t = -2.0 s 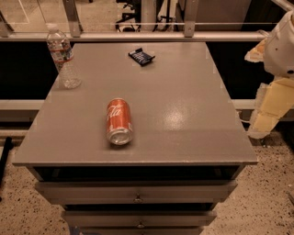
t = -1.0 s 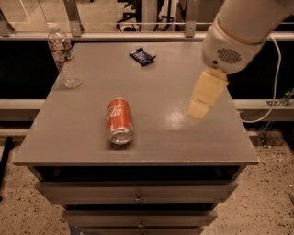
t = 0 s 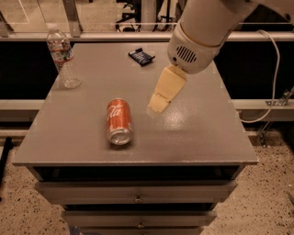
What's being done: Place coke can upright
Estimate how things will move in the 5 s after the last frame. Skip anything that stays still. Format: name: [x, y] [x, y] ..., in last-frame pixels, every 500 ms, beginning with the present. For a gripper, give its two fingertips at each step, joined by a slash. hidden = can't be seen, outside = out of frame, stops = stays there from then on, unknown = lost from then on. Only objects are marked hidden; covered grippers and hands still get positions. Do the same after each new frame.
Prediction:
red coke can: [119, 122] [119, 122] [119, 122] [119, 122] [119, 122] [120, 122] [120, 122] [125, 113] [134, 99] [133, 87] [130, 72]
robot gripper: [152, 114]/[181, 54] [123, 115]/[168, 67] [95, 116]/[155, 81] [84, 117]/[150, 91] [83, 117]/[151, 101] [90, 117]/[147, 109] [105, 118]/[135, 114] [109, 110]/[139, 105] [115, 96]/[145, 88] [112, 80]/[138, 72] [108, 58]/[130, 53]

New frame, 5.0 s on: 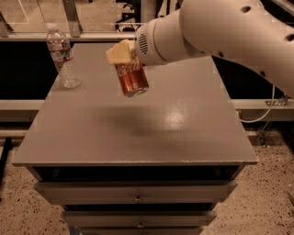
red coke can: [130, 72] [125, 70] [122, 68] [113, 72] [115, 67] [120, 63] [125, 66] [138, 74] [143, 78] [145, 83] [149, 88]
robot gripper: [108, 58]/[130, 53] [103, 57]/[124, 50] [100, 55]/[121, 46] [92, 60]/[116, 49] [95, 55]/[121, 45] [101, 51]/[128, 40] [105, 57]/[130, 43] [120, 69]/[141, 52] [125, 75]/[146, 56] [128, 78]/[149, 61] [132, 82]/[153, 66]

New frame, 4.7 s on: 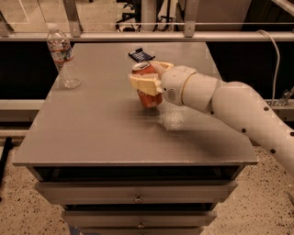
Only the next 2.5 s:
red coke can: [147, 85] [149, 89] [153, 91] [155, 92] stops
robot gripper: [130, 79]/[151, 64] [133, 84]/[154, 67] [134, 89]/[159, 70] [141, 92]/[170, 68] [160, 90]/[195, 60] [179, 89]/[219, 51]

